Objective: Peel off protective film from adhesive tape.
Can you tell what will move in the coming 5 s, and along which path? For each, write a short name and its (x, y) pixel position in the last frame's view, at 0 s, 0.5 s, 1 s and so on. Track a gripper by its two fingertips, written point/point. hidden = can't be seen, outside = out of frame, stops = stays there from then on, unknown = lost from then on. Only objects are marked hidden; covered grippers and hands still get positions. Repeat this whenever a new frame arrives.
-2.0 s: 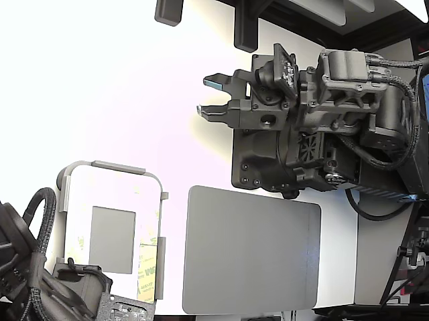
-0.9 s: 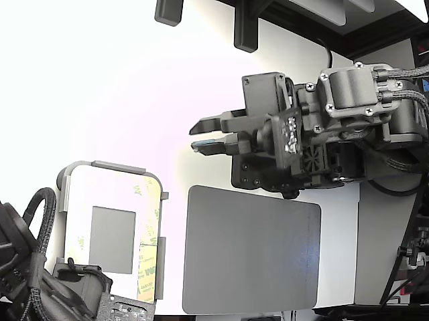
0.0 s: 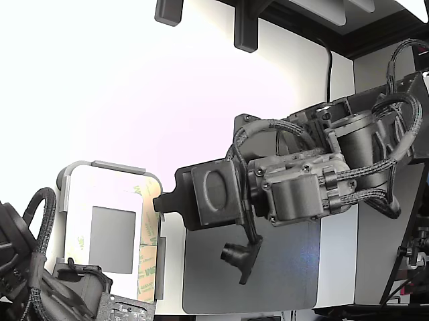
right gripper: (153, 204)/(161, 212) (142, 221)/(153, 231) (136, 235)/(144, 242) (129, 248)/(136, 255) (125, 267)/(132, 273) (123, 275)/(128, 280) (122, 278)/(127, 282) stops

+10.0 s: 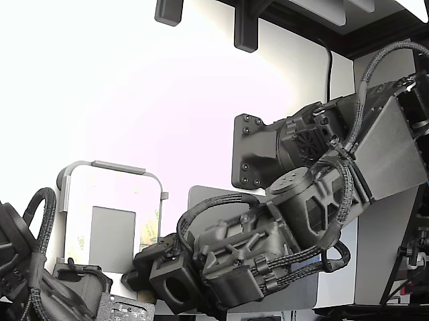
right gripper: (121, 279)/(127, 284) (123, 280)/(127, 284) (124, 282)/(128, 286) (125, 285)/(130, 289) (126, 290)/(131, 294) (125, 294)/(130, 297) (126, 296)/(131, 300) (128, 300)/(132, 302) (127, 298)/(131, 301) (127, 295)/(131, 298) (128, 293)/(132, 296)

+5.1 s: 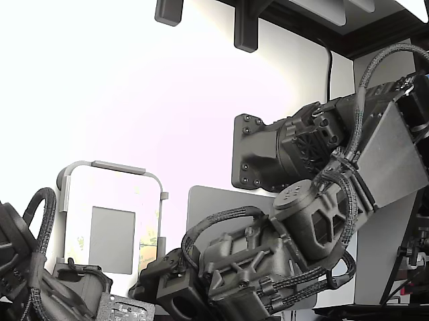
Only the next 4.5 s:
right gripper: (129, 292)/(132, 296) (130, 289)/(133, 293) (131, 286)/(133, 290) (129, 285)/(132, 288) (128, 283)/(131, 287) (134, 273)/(138, 272) (154, 248)/(159, 235) (179, 146)/(180, 162) (199, 75)/(194, 111) (204, 78)/(197, 106)

